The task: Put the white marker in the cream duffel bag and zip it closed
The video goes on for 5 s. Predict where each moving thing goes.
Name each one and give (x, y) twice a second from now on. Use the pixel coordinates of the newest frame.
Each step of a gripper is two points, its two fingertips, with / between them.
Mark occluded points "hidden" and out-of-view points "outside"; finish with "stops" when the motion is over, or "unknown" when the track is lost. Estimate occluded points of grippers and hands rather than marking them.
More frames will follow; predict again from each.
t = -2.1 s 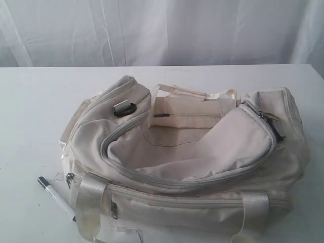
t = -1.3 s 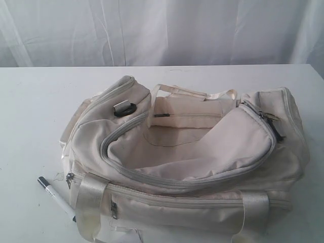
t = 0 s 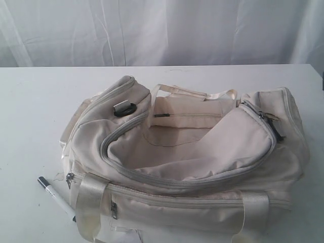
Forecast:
robot's left gripper: outside outside outside outside outside outside outside outside (77, 71)/(88, 86) (221, 85)/(229, 109) (260, 76)/(267, 99)
robot's right gripper: (323, 93)/outside (303, 112)/outside (296, 96)/outside (268, 104)/(296, 109) (264, 101)/(282, 105) (270, 102)/(273, 103) (271, 101)/(274, 102) (270, 101)/(274, 102) (272, 99)/(275, 100) (268, 108)/(271, 109) (259, 89)/(261, 90)

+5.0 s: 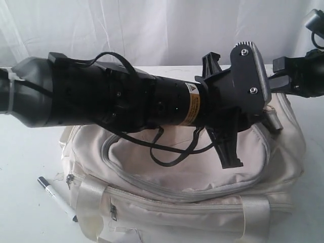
robot's left gripper: (260, 76)/(267, 99) (272, 75)/(280, 97) (267, 68)/(274, 90) (267, 75)/(268, 79) (290, 70)/(291, 75) (291, 89)/(293, 94) (294, 158)/(296, 164) (259, 184)/(260, 190) (214, 182)/(215, 188) (213, 182)/(215, 189) (206, 172)/(207, 178)
robot's right gripper: (259, 89)/(261, 90) (257, 82)/(259, 83) (256, 78)/(258, 79) (256, 79)/(258, 79) (257, 80)/(259, 80) (260, 85)/(262, 85) (258, 81)/(260, 82) (260, 84)/(262, 84) (261, 84)/(263, 85) (253, 74)/(272, 80) (282, 90)/(297, 66)

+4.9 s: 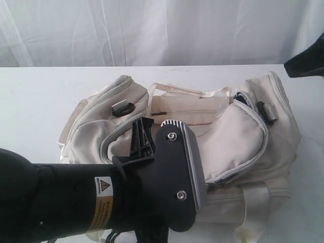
robot's left gripper: (208, 175)/(210, 181) (191, 157)/(193, 162) (191, 155)/(193, 161) (191, 155)/(193, 161) (192, 157)/(194, 162) (177, 182)/(179, 187) (141, 132)/(143, 137) (104, 123)/(106, 127) (82, 119)/(85, 123) (76, 118)/(79, 122) (109, 119)/(127, 145)
robot's right gripper: (286, 69)/(307, 54) (266, 186)/(257, 143) (246, 180)/(232, 135) (236, 183)/(225, 151) (233, 170)/(232, 168) (240, 162)/(239, 160) (241, 160)/(240, 158) (240, 160)/(240, 158) (240, 160)/(240, 158) (239, 159)/(239, 156) (230, 161)/(231, 159)

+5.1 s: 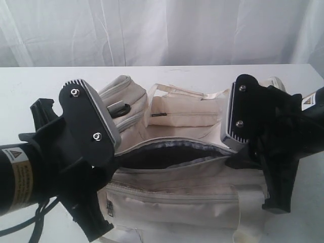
robot's left gripper: (112, 116)/(131, 142) (107, 109)/(126, 134) (111, 108)/(137, 143) (128, 107)/(155, 146) (139, 136)/(160, 187) (151, 140)/(165, 193) (153, 134)/(161, 180) (164, 163)/(168, 185) (163, 170)/(165, 175) stops
robot's right gripper: (228, 163)/(229, 158) (207, 152)/(215, 118) (197, 148)/(208, 117) (191, 152)/(202, 123) (191, 156)/(200, 127) (189, 155)/(199, 127) (187, 155)/(197, 127) (187, 156)/(197, 129) (184, 174)/(193, 145) (186, 173)/(195, 145) (190, 138)/(191, 136)

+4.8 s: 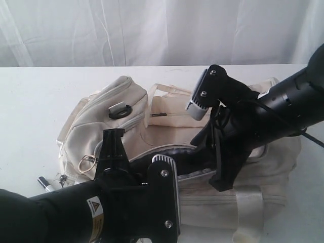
cream duffel bag: (180, 160) (180, 159) (181, 156) (183, 151) (186, 150) (185, 156) (185, 157) (185, 157) (185, 156) (185, 155) (186, 150)
robot's right gripper: (186, 163)/(192, 146) (187, 96)/(188, 94) (182, 64)/(182, 63) (182, 45)/(183, 44) (191, 43)/(191, 42) (182, 79)/(185, 74) (173, 100)/(177, 76) (162, 116)/(157, 87) (153, 99)/(153, 98) (171, 82)/(171, 81) (184, 53)/(184, 52)

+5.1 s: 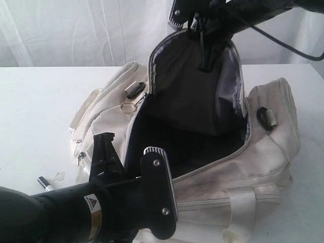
cream duffel bag: (186, 149) (187, 143) (186, 149) (186, 144) (183, 159) stops
robot's left gripper: (159, 173)/(161, 178) (159, 173)/(161, 178) (160, 175)/(161, 180) (147, 162)/(151, 168) (127, 139)/(147, 171) (48, 97)/(75, 125) outside/(16, 141) (13, 152)/(24, 188) (2, 140)/(28, 157) (13, 157)/(44, 154) (44, 112)/(57, 158)
robot's right gripper: (191, 38)/(192, 37) (215, 19)/(216, 18) (203, 43)/(211, 29) (222, 30)/(235, 12) (224, 37)/(241, 16) (227, 32)/(244, 13) (258, 47)/(280, 30) (259, 54)/(283, 37) (260, 53)/(286, 39) (263, 42)/(291, 28) (263, 42)/(291, 28)

